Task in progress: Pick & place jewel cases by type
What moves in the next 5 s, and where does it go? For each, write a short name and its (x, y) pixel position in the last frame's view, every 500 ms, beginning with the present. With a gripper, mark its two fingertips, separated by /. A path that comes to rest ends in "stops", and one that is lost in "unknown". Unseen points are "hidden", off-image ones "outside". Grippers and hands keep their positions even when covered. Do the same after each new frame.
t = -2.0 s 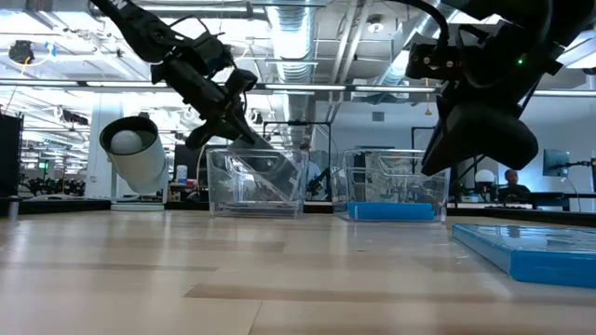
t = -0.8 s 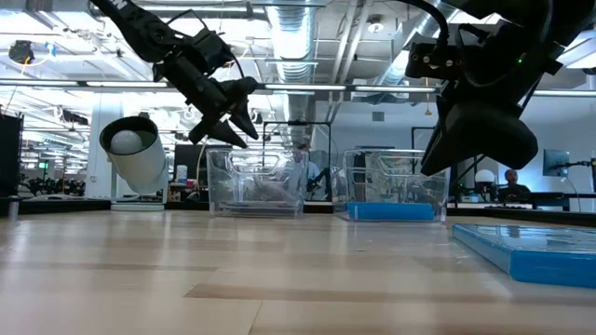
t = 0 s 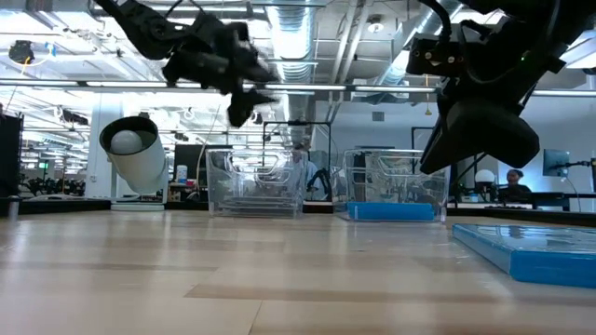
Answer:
blue jewel case: (548, 248) (548, 248) (548, 248) (548, 248) (548, 248) (548, 248) (546, 248) (541, 248) (536, 248) (492, 245) (476, 243)
robot's left gripper: (279, 100)/(279, 85) (281, 1)/outside outside outside (292, 4)/outside (354, 124)/(339, 132) (393, 154)/(391, 155) (386, 202)/(388, 203) (376, 218)/(379, 221) (352, 238)/(354, 243) (342, 247)/(342, 253)
robot's right gripper: (423, 169)/(422, 163) (422, 169)/(422, 163) (420, 169)/(420, 163) (421, 171)/(420, 166) (441, 158)/(439, 154) (578, 129)/(570, 130) outside outside outside (567, 259)/(555, 251) (508, 240)/(501, 234)

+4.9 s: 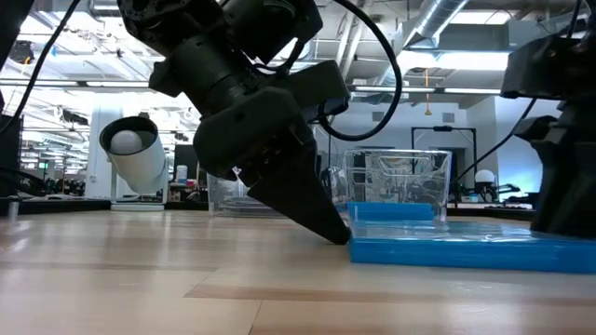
blue jewel case: (473, 244) (487, 241) (487, 241) (487, 241) (478, 240) (472, 228) (464, 191) (442, 162) (460, 193) (497, 239) (497, 239)
robot's left gripper: (343, 246)/(343, 251) (340, 252)/(338, 259) (343, 247)/(341, 256) (342, 246)/(343, 254) (341, 245)/(349, 248) (325, 252)/(333, 257) (323, 252)/(331, 258) (324, 251)/(332, 257) (326, 250)/(333, 256) (327, 250)/(334, 256) (358, 241)/(365, 233)
robot's right gripper: (509, 245)/(501, 238) (533, 201)/(532, 198) (517, 166)/(521, 173) (523, 217)/(542, 237) (497, 217)/(514, 244) (493, 200)/(506, 232) (488, 111)/(493, 158) (454, 53)/(451, 108) (430, 32)/(424, 87) (467, 136)/(469, 161) (559, 172)/(540, 180)

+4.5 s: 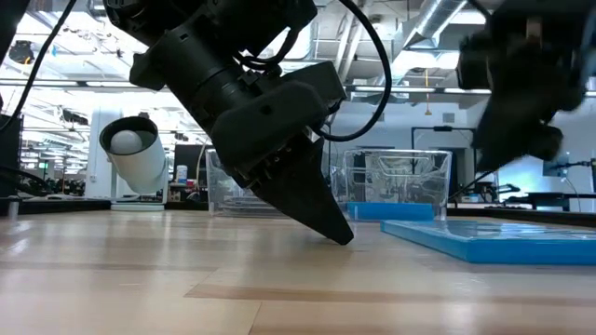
blue jewel case: (497, 239) (497, 239) (497, 239) (491, 240) (458, 243) (450, 247) (474, 250) (471, 250) (450, 244) (432, 239) (433, 239)
robot's left gripper: (327, 250)/(334, 256) (358, 241)/(365, 233) (362, 235)/(373, 224) (356, 228)/(370, 223) (348, 224)/(361, 224) (351, 221)/(360, 217) (373, 204)/(374, 200) (371, 265)/(377, 271) (338, 243)/(347, 255) (324, 181)/(323, 184) (285, 253)/(284, 260)
robot's right gripper: (467, 136)/(469, 161) (559, 172)/(540, 180) outside outside/(594, 253) outside/(594, 260) outside (504, 224)/(500, 215) (495, 242)/(490, 235) (557, 256)/(545, 249) (567, 257)/(554, 251) (549, 253)/(540, 249)

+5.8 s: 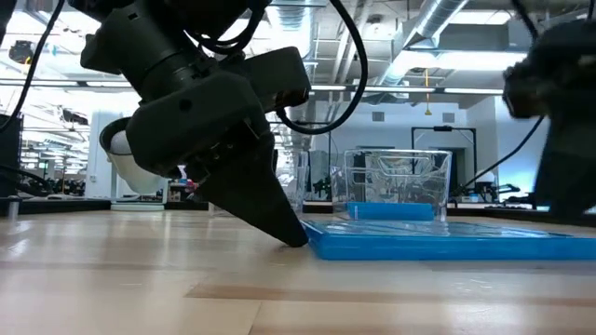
blue jewel case: (443, 239) (442, 239) (440, 234) (436, 213) (433, 192) (420, 178) (415, 175) (413, 173) (413, 168) (410, 134) (404, 83)
robot's left gripper: (294, 252)/(295, 262) (296, 249)/(298, 259) (288, 263)/(290, 274) (284, 266)/(285, 278) (287, 264)/(288, 276) (288, 263)/(290, 275) (289, 262)/(291, 274) (289, 256)/(292, 269) (286, 243)/(286, 256) (227, 233)/(225, 249) (223, 233)/(221, 250)
robot's right gripper: (548, 197)/(558, 216) (507, 215)/(531, 246) (471, 213)/(493, 247) (474, 138)/(485, 185) (460, 129)/(467, 166) (452, 138)/(453, 150) (453, 135)/(454, 145) (451, 139)/(452, 148) (452, 136)/(453, 144) (464, 121)/(464, 130) (456, 69)/(456, 78)

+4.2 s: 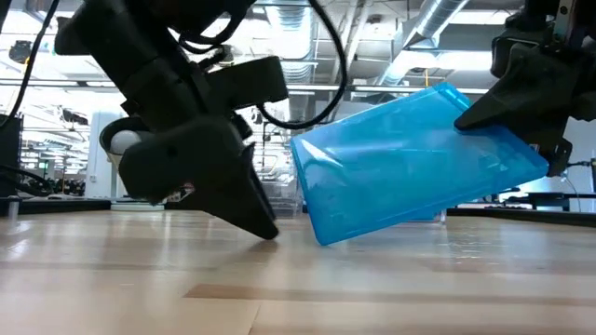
blue jewel case: (413, 164) (407, 113) (401, 63) (394, 38) (391, 68) (389, 104) (389, 127) (389, 151) (391, 168) (387, 169) (387, 171)
robot's left gripper: (261, 236)/(260, 251) (222, 233)/(219, 249) (224, 234)/(221, 250) (224, 234)/(222, 250) (225, 233)/(223, 250) stops
robot's right gripper: (456, 130)/(456, 139) (465, 110)/(465, 119) (447, 25)/(447, 33) (429, 15)/(431, 19) (417, 52)/(420, 53) (408, 88)/(411, 87) (401, 106)/(402, 104) (396, 128)/(396, 125) (394, 145)/(393, 142) (389, 146)/(388, 143) (388, 146)/(387, 142)

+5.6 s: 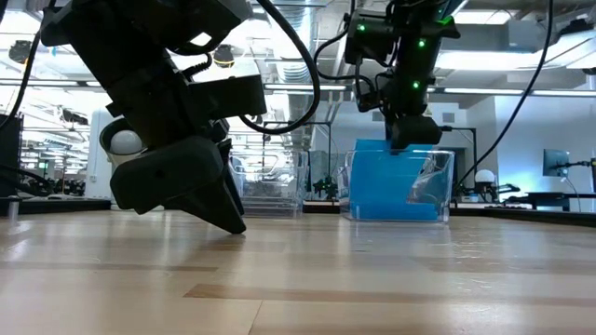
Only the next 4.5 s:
blue jewel case: (388, 176) (390, 184) (392, 192) (393, 199) stops
robot's left gripper: (228, 231)/(226, 247) (228, 231)/(226, 247) (230, 227)/(229, 244) (287, 176)/(289, 190) (408, 21)/(417, 26) outside outside outside outside (177, 8)/outside
robot's right gripper: (392, 154)/(387, 144) (385, 141)/(380, 131) (386, 127)/(381, 118) (393, 47)/(393, 45) outside outside outside outside outside outside/(444, 17)

